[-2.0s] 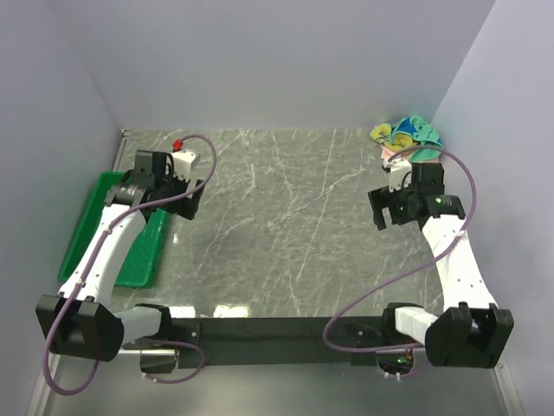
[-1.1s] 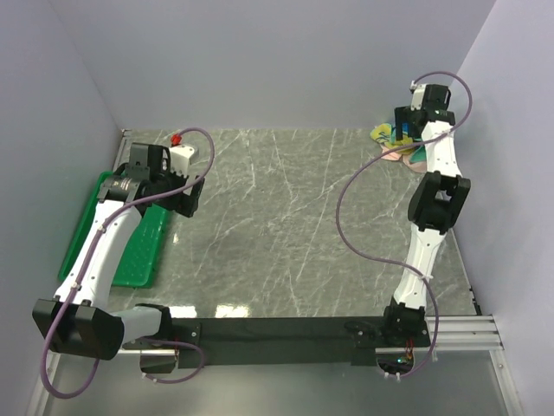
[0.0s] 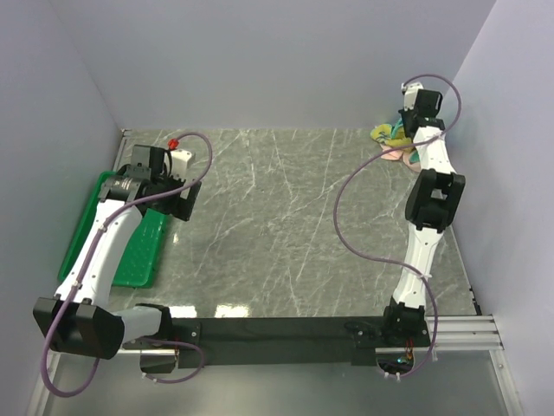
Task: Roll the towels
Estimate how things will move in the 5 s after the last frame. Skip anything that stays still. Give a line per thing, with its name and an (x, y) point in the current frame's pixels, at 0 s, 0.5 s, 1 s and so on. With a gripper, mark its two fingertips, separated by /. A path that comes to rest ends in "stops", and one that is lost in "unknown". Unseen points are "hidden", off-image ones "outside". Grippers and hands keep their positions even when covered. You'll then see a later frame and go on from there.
blue, green and yellow towel: (407, 137) (381, 130) (338, 200) (324, 230) (329, 228) (329, 228) (326, 227) (315, 221) (307, 222) (304, 223) (302, 222)
robot's left gripper: (161, 201)/(191, 212) (168, 185)/(197, 191) (180, 186)/(205, 194) (212, 214)/(228, 228) (252, 209)/(266, 225) (277, 202)/(286, 214) (282, 218)/(282, 218) (258, 224)/(258, 224) (249, 237)/(249, 237) (248, 240)/(248, 240) (244, 237)/(244, 237)
robot's right gripper: (412, 129)/(412, 129) (410, 74)/(410, 74) (347, 179)/(347, 179) (334, 215)/(334, 215) (362, 211)/(376, 213) (364, 226)/(383, 224) (351, 233)/(361, 233) (358, 207)/(358, 207) (351, 196)/(361, 196) (336, 219)/(345, 218) (338, 218)/(340, 218)

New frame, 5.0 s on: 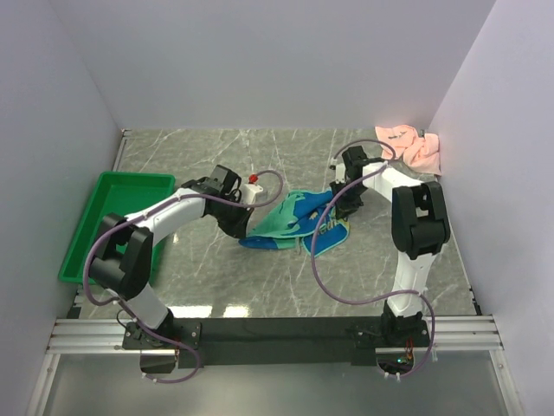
blue, green and yellow towel: (301, 222) (310, 218) (303, 212) (298, 209) (297, 208) (289, 206) (292, 201) (290, 202) (289, 205) (279, 231) (282, 238)
robot's left gripper: (245, 238)/(245, 238) (231, 224)/(231, 224) (231, 222)/(231, 222) (230, 208)/(230, 208) (226, 203)/(226, 203) (219, 181)/(227, 185) (241, 200)/(252, 207) (265, 231)/(276, 239) (264, 234)/(264, 234) (211, 268)/(211, 269) (215, 197)/(221, 203)
robot's right gripper: (337, 218)/(340, 218) (366, 189)/(366, 189) (362, 213)/(374, 211) (344, 230)/(354, 223) (338, 238)/(346, 229) (339, 234)/(339, 234) (334, 205)/(334, 205) (339, 195)/(339, 195) (344, 185)/(344, 185) (369, 200)/(369, 200) (378, 231)/(378, 231)

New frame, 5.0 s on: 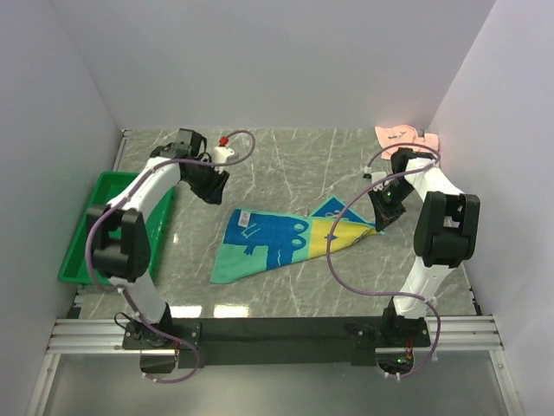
blue, green and yellow towel: (282, 238) (282, 238) (280, 220) (287, 214) (291, 215) (288, 220) (287, 222) (287, 222) (287, 223) stops
robot's left gripper: (215, 197)/(222, 203) (230, 207)/(239, 215) (233, 205)/(233, 205) (207, 181)/(207, 181) (203, 201)/(203, 201) (211, 181)/(224, 186) (208, 202)/(212, 204) (208, 241)/(210, 243) (206, 251)/(207, 253) (201, 254)/(203, 255) (206, 198)/(213, 202)
robot's right gripper: (378, 231)/(378, 231) (378, 226)/(378, 226) (377, 212)/(377, 212) (386, 189)/(386, 189) (382, 210)/(382, 210) (356, 192)/(368, 191) (362, 216)/(370, 215) (356, 249)/(359, 248) (359, 256)/(362, 255) (362, 260)/(366, 258) (352, 203)/(366, 199)

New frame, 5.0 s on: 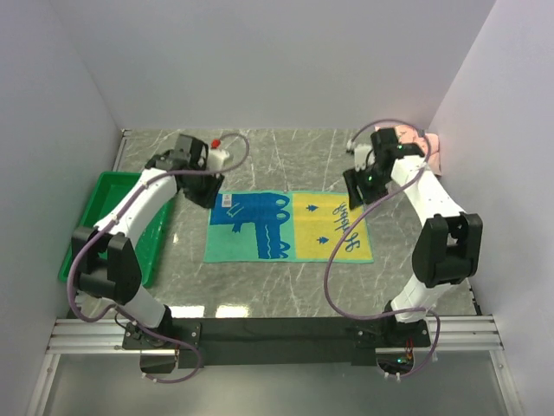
robot's left gripper: (206, 202)/(214, 206) (207, 177)/(215, 178) (208, 175)/(215, 176) (205, 177)/(212, 178) (205, 182)/(211, 183) (209, 187)/(217, 188) (213, 191)/(218, 192) (215, 187)/(215, 187) (209, 184)/(209, 184) (204, 212)/(204, 212) (207, 233)/(207, 233)
robot's right gripper: (351, 209)/(365, 204) (363, 193)/(373, 192) (361, 194)/(369, 193) (359, 194)/(367, 193) (358, 197)/(358, 197) (357, 197)/(357, 197) (356, 197)/(356, 197) (357, 190)/(357, 190) (361, 193)/(361, 193) (366, 218)/(366, 218) (366, 225)/(366, 225)

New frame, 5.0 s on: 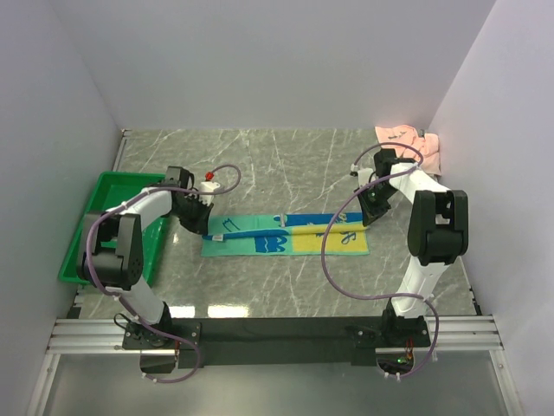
robot's left gripper: (207, 233)/(207, 233) (205, 226)/(205, 226) (205, 236)/(205, 236) (205, 235)/(205, 235) (203, 241)/(203, 241) (201, 242)/(205, 245) (197, 240)/(203, 245) (204, 251)/(206, 252) (198, 247)/(204, 251) (199, 247)/(205, 251) (197, 243)/(205, 247)
robot's right gripper: (366, 225)/(366, 225) (368, 224)/(368, 224) (366, 237)/(366, 237) (366, 236)/(366, 236) (366, 240)/(366, 240) (363, 244)/(369, 242) (362, 232)/(367, 230) (355, 245)/(358, 244) (358, 236)/(362, 235) (360, 237)/(368, 235) (360, 241)/(364, 241)

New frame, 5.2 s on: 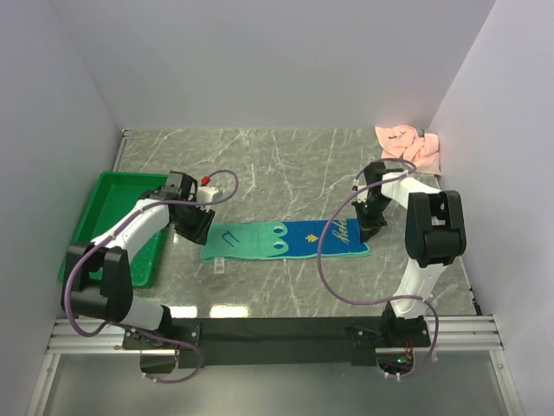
blue, green and yellow towel: (286, 239) (303, 237) (292, 239) (284, 240) stops
robot's left gripper: (197, 238)/(206, 243) (198, 231)/(208, 236) (190, 224)/(213, 233) (185, 220)/(209, 230) (185, 221)/(209, 230) (188, 224)/(208, 233) (229, 240)/(229, 240) (238, 230)/(238, 230) (254, 183)/(256, 185) (235, 216)/(238, 218) (244, 211)/(247, 212)
robot's right gripper: (363, 241)/(363, 241) (377, 227)/(377, 227) (338, 233)/(338, 233) (317, 241)/(317, 241) (311, 239)/(311, 239) (302, 232)/(308, 231) (327, 216)/(330, 215) (331, 240)/(333, 239) (314, 256)/(317, 255) (312, 242)/(317, 241) (309, 246)/(312, 246)

